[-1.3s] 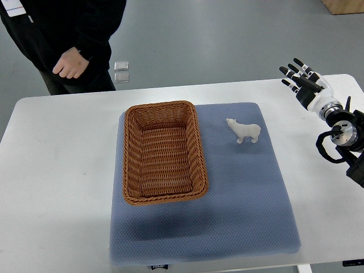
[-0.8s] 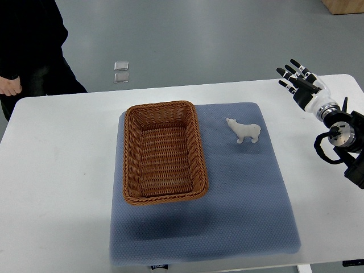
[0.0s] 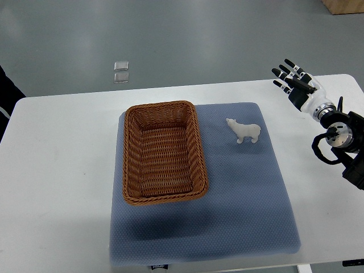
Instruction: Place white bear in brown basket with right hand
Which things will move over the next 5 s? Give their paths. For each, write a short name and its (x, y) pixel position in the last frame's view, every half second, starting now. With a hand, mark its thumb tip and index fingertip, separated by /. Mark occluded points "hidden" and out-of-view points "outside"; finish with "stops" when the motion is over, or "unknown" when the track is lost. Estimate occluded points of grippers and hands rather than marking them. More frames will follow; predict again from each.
white toy bear: (245, 131) (245, 131) (245, 131) (245, 131) (245, 131) (245, 131) (244, 130) (244, 130) (229, 111) (197, 108) (179, 126)
right robot hand: (286, 80)/(286, 60) (281, 82)/(278, 60) (268, 89)/(261, 64) (253, 100)/(244, 72) (248, 126)/(237, 91) (253, 141)/(240, 112) (253, 140)/(244, 116) (253, 138)/(249, 119) (238, 120)/(233, 101) (209, 115)/(201, 96) (194, 127)/(179, 107)

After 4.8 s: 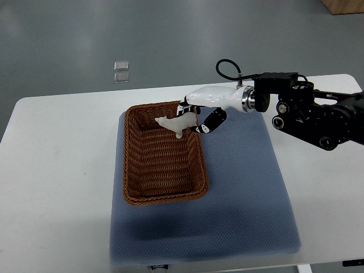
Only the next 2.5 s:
white toy bear: (179, 124) (181, 128) (183, 132) stops
right robot hand: (192, 129)/(180, 110) (196, 124)/(177, 102) (205, 116)/(184, 88) (238, 86)/(237, 58) (273, 69)/(281, 49) (283, 73)/(286, 55)

